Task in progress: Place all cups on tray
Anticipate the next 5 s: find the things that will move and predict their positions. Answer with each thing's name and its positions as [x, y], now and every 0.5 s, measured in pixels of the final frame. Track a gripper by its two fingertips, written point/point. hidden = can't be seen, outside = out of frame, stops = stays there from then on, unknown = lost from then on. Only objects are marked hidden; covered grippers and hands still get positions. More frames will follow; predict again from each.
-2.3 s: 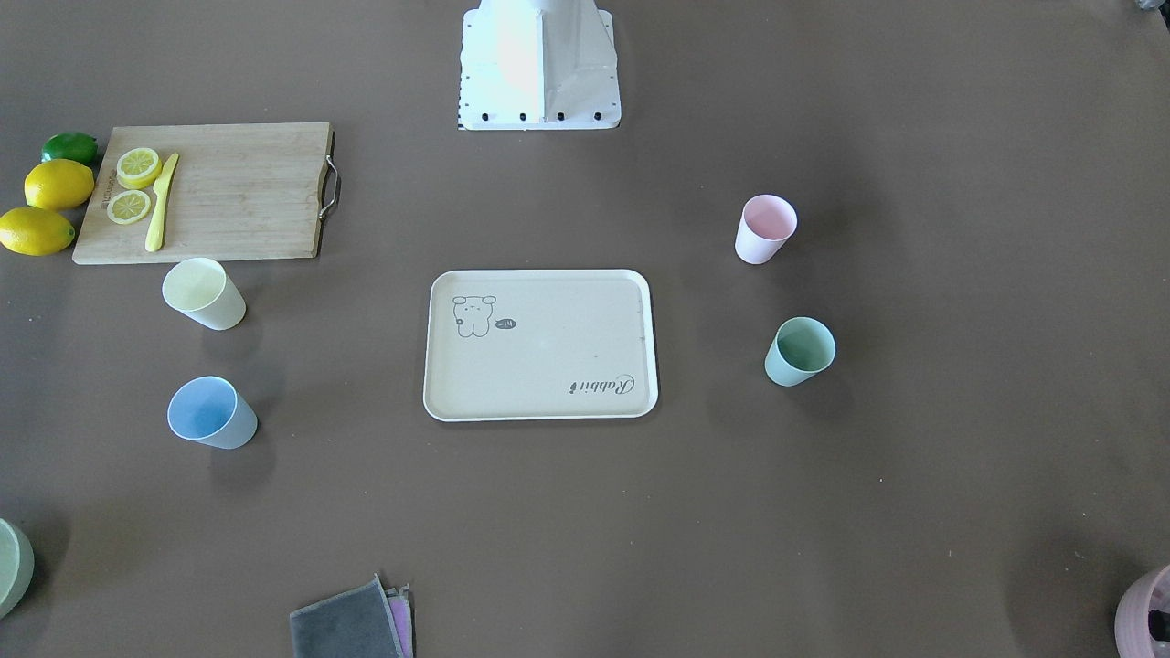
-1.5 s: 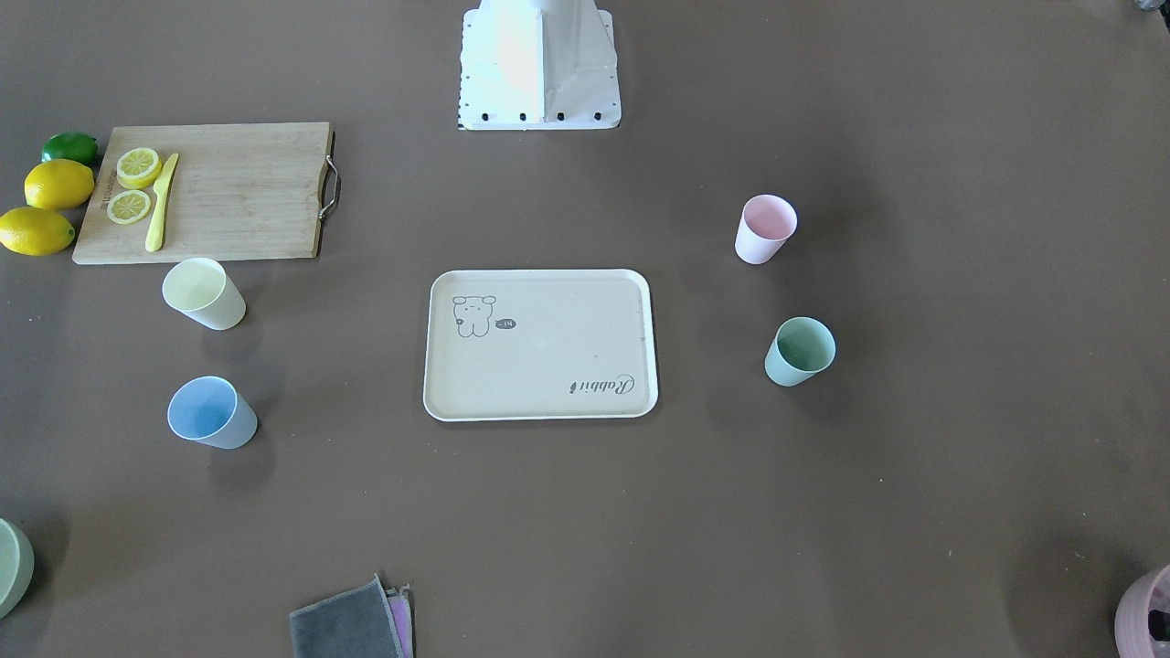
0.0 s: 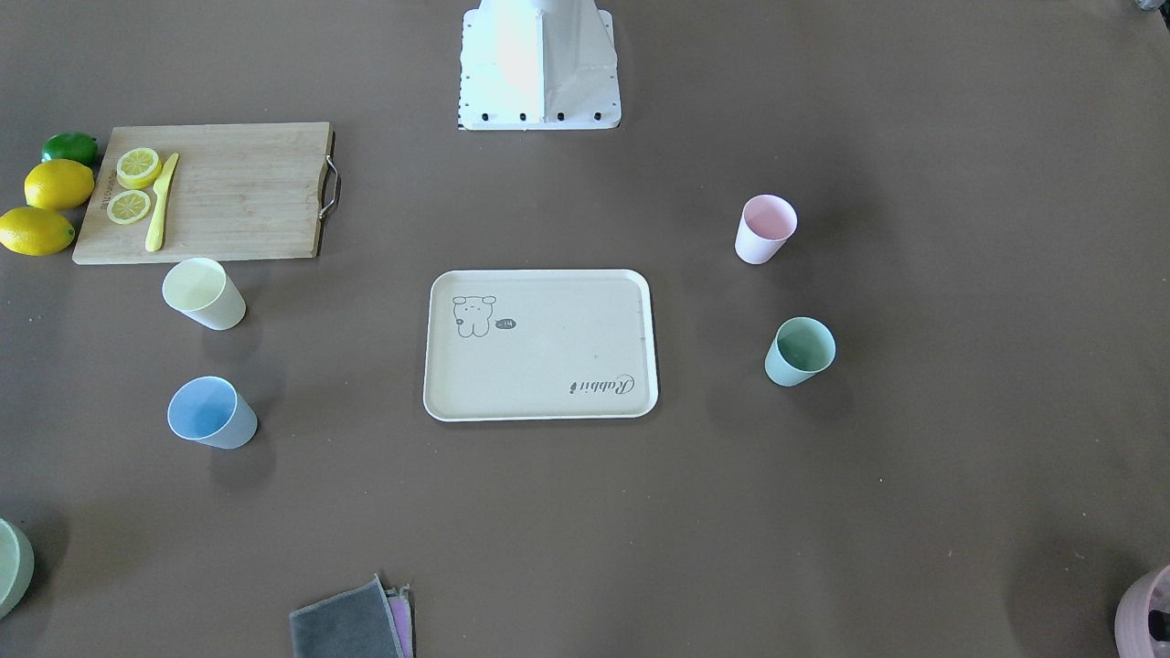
pink cup: [766, 228] [766, 228] [766, 228] [766, 228] [766, 228] [766, 228] [766, 228] [763, 227] [759, 225] [703, 231] [661, 240]
robot's left gripper: outside outside outside/[1137, 316] [999, 311]/[934, 302] [872, 258]/[810, 252] [840, 239]/[780, 233] [829, 230]/[777, 225] [808, 227]/[773, 223] [789, 227]/[788, 227] [739, 234]/[738, 234] [669, 248]/[666, 248]
robot's right gripper: outside outside outside outside outside outside outside outside outside [65, 323]/outside [146, 307]/[77, 306]

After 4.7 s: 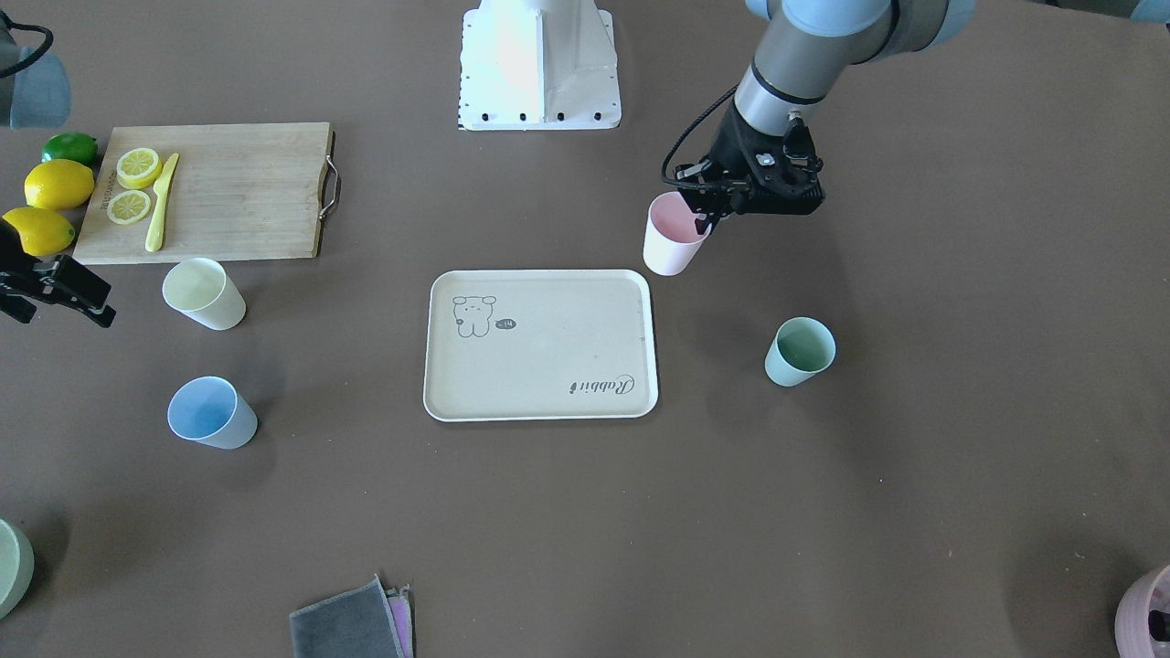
pink cup: [673, 234] [649, 246] [626, 258] [609, 267] [609, 267] [611, 270] [611, 283] stops
pale yellow cup: [205, 292] [205, 292] [205, 292] [206, 291] [210, 287] [223, 285] [287, 281] [377, 281] [467, 281] [475, 287] [471, 294]
robot's left gripper: [698, 234]/[696, 234] [654, 259]/[653, 259] [650, 262]/[648, 262] [637, 263]/[635, 263] [645, 266]/[643, 266] [639, 267]/[637, 267] [644, 279]/[632, 279] [715, 285]/[647, 285] [839, 334]/[758, 330] [895, 371]/[816, 362] [909, 374]/[836, 365]
robot's right gripper: [115, 320]/[42, 317] [173, 291]/[106, 291] [215, 277]/[153, 277] [210, 286]/[182, 286] [183, 284]/[181, 284] [200, 286]/[198, 286] [267, 281]/[265, 281] [372, 264]/[369, 264] [450, 276]/[447, 276] [456, 294]/[454, 294] [456, 291]/[444, 290]

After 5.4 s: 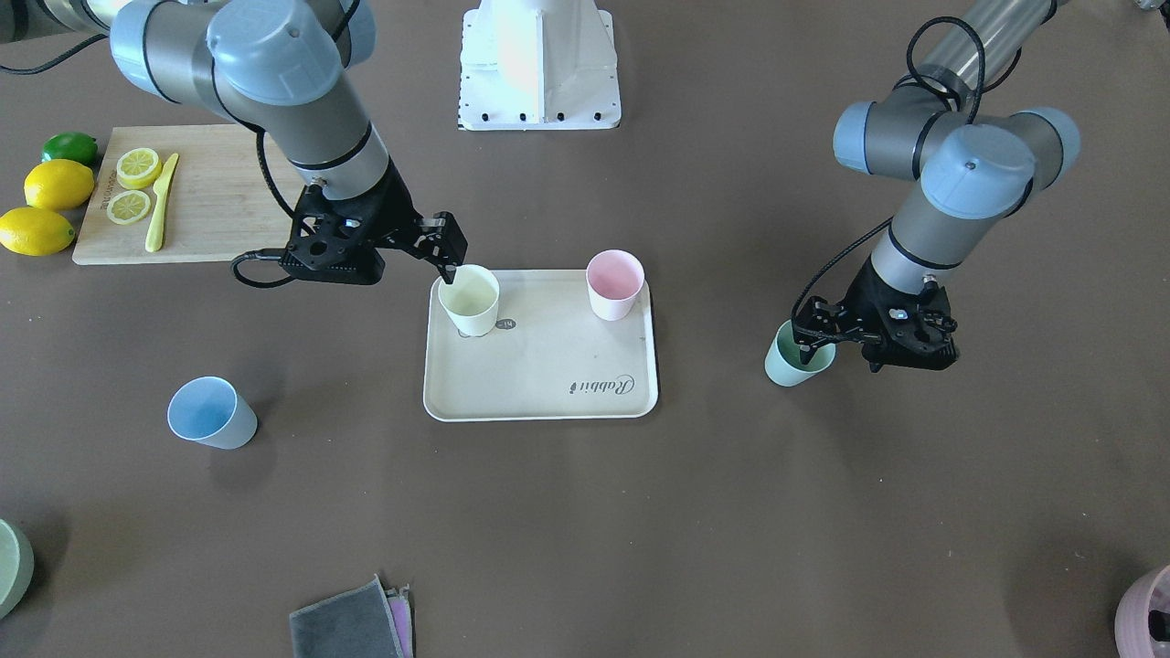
green cup: [799, 351] [800, 357] [802, 363] [782, 366] [746, 366] [716, 363] [697, 358] [650, 365] [625, 371] [615, 372] [613, 372]
blue cup: [212, 413] [212, 413] [212, 413] [212, 413] [212, 413] [221, 411] [243, 405] [272, 387] [323, 372] [384, 359] [417, 359]
robot's left gripper: [876, 370]/[811, 362] [849, 363]/[807, 357] [838, 367]/[836, 366] [798, 376]/[796, 376] [768, 372]/[766, 372] [750, 367]/[748, 367] [711, 353]/[709, 353] [669, 361]/[667, 361] [654, 384]/[652, 384] [644, 375]/[641, 375] [674, 378]/[631, 376]
robot's right gripper: [451, 280]/[390, 275] [377, 296]/[300, 290] [225, 336]/[139, 332] [174, 378]/[89, 377] [190, 413]/[114, 417] [223, 405]/[162, 407] [233, 408]/[229, 409] [246, 390]/[244, 390] [310, 379]/[307, 379] [363, 365]/[361, 365] [411, 360]/[409, 360]

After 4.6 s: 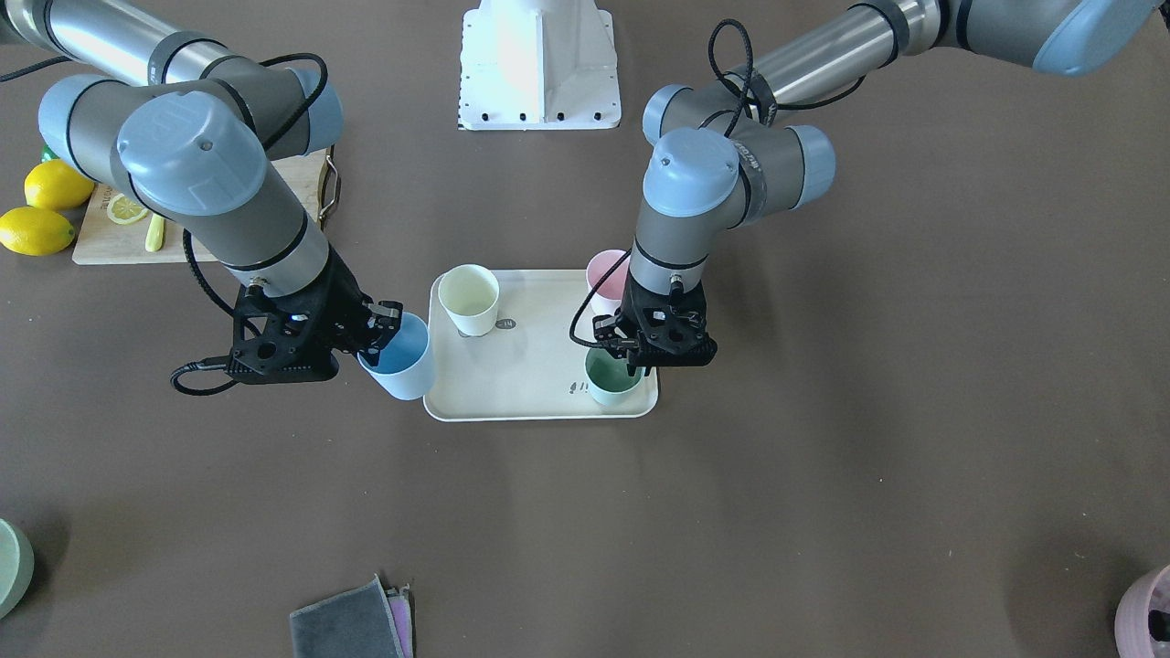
blue cup: [397, 356] [422, 360] [448, 363] [473, 366] stops
robot's left gripper: [644, 374]/[638, 374] [697, 383]/[640, 379] [783, 385]/[705, 376] [819, 383]/[739, 375] [887, 382]/[804, 370] [974, 372]/[891, 359] [1066, 371]/[984, 361] outside/[1114, 314] outside outside outside
robot's right gripper: [372, 362]/[370, 362] [422, 364]/[420, 365] [448, 367]/[446, 367] [464, 367]/[440, 366] [451, 363]/[377, 356] [315, 353]/[230, 352] [144, 347]/[54, 344] outside outside outside outside

